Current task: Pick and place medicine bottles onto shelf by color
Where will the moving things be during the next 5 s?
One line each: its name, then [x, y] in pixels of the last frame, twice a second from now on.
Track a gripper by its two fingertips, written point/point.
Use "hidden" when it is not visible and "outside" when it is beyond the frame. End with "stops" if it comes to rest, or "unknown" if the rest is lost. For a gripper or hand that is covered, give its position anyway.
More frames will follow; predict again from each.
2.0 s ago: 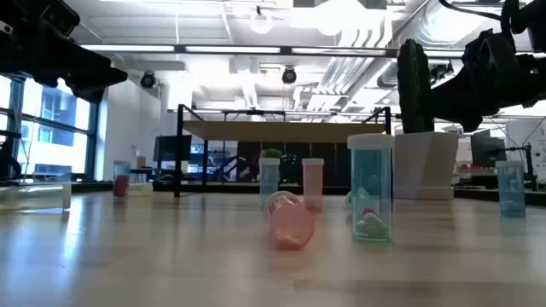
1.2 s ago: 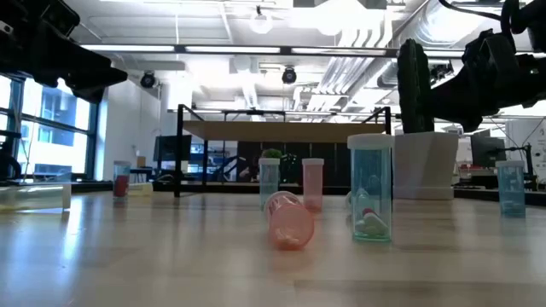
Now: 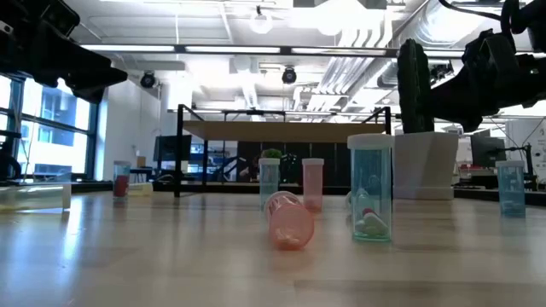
robot's left gripper: [126, 77]/[110, 66] [126, 77]/[110, 66] [126, 77]/[110, 66] [132, 81]/[121, 71] [134, 71]/[124, 59] [138, 59]/[130, 48] [142, 54]/[137, 46] [141, 72]/[136, 64] stops
robot's right gripper: [415, 104]/[414, 112] [415, 104]/[414, 112] [415, 104]/[414, 112] [415, 104]/[414, 112] [413, 97]/[413, 108] [408, 43]/[406, 57] [373, 49]/[373, 61] [327, 59]/[328, 68] [304, 96]/[304, 103] [306, 137]/[305, 141] [307, 162]/[307, 163]

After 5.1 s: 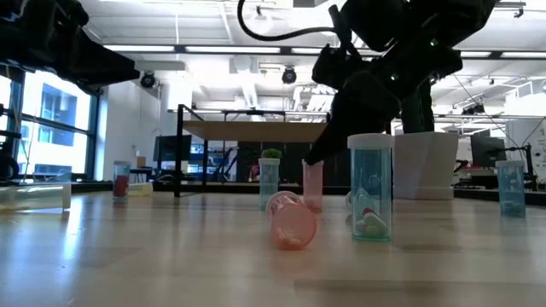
pink pill bottle: [313, 185] [313, 185] [307, 150] [314, 95] [328, 66] [333, 80] [331, 112] [332, 120] stops
robot's left gripper: [140, 75]/[135, 67] [140, 75]/[135, 67] [140, 75]/[136, 67] [141, 72]/[137, 68] [141, 73]/[137, 68] [141, 73]/[137, 68] [141, 73]/[137, 69] [141, 73]/[137, 68] [141, 73]/[137, 69] [141, 73]/[137, 68] [132, 47]/[126, 35]
robot's right gripper: [306, 164]/[306, 165] [306, 168]/[306, 169] [301, 139]/[303, 141] [308, 71]/[313, 75] [329, 51]/[334, 53] [331, 68]/[337, 69] [326, 109]/[332, 109] [327, 115]/[332, 115] [326, 116]/[335, 116] [328, 102]/[337, 103] [323, 80]/[331, 82]

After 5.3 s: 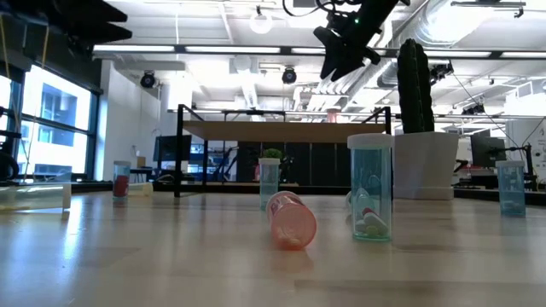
blue bottle with red pills: [121, 178] [121, 178] [121, 178] [121, 178] [121, 178] [123, 178] [123, 178] [123, 178] [124, 176] [136, 152] [163, 107]
robot's left gripper: [133, 35]/[129, 22] [125, 80]/[124, 74] [123, 126]/[131, 122] [120, 146]/[129, 146] [120, 158]/[129, 161] [119, 161]/[129, 163] [120, 165]/[129, 168] [121, 166]/[130, 168] [122, 167]/[127, 168] [132, 143]/[135, 143] [171, 83]/[175, 82]

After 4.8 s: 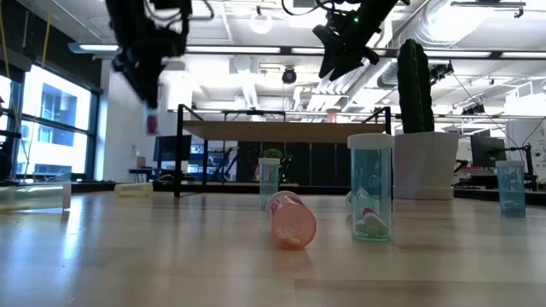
blue bottle with red pills: [151, 119] [182, 90] [212, 61] [221, 95] [223, 114] stops
robot's left gripper: [152, 107]/[155, 107] [183, 58]/[187, 56] [210, 54]/[213, 53] [220, 90]/[222, 90] [223, 106]/[225, 105] [220, 110]/[223, 110] [221, 111]/[224, 110] [218, 111]/[223, 110] [215, 101]/[220, 100] [211, 62]/[215, 56] [204, 69]/[207, 61]
robot's right gripper: [321, 78]/[329, 81] [321, 78]/[329, 81] [321, 78]/[329, 81] [321, 78]/[329, 81] [321, 78]/[329, 81] [321, 78]/[329, 81] [321, 78]/[329, 81] [324, 71]/[332, 74] [337, 42]/[345, 47] [369, 50]/[376, 56] [418, 56]/[429, 66]

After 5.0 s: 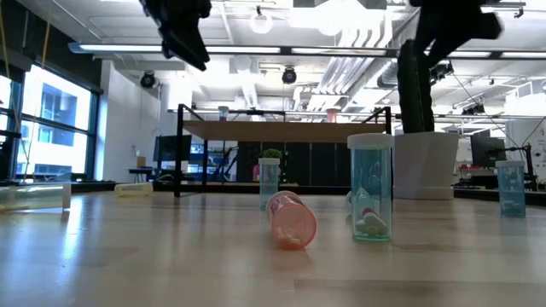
yellow pill bottle: hidden hidden hidden hidden hidden hidden hidden hidden [327, 67] [303, 61] [301, 60]
robot's left gripper: [204, 69]/[207, 61] [202, 71]/[202, 62] [208, 66]/[209, 56] [207, 67]/[209, 56] [212, 63]/[214, 52] [212, 63]/[214, 52] [212, 63]/[214, 52] [213, 62]/[213, 53] [207, 72]/[208, 70] [193, 83]/[198, 82] [193, 83]/[198, 83]
robot's right gripper: [418, 56]/[429, 66] [492, 39]/[506, 55] outside outside outside outside outside outside [373, 68]/[383, 76] [296, 48]/[301, 53] [301, 52]/[306, 55]

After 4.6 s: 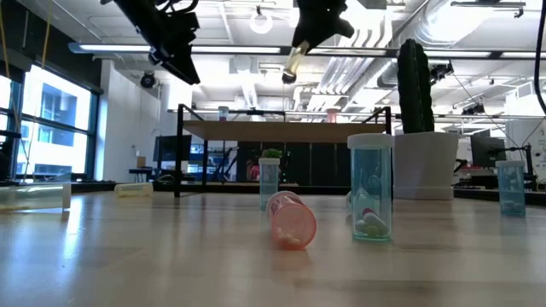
yellow pill bottle: [295, 59] [303, 60] [299, 83] [300, 89] [301, 96] [302, 110] [304, 116] stops
robot's right gripper: [296, 48]/[301, 53] [302, 52]/[307, 56] [298, 78]/[303, 81] [298, 69]/[303, 72] [302, 90]/[307, 92] [302, 107]/[307, 109] [301, 111]/[306, 113] stops

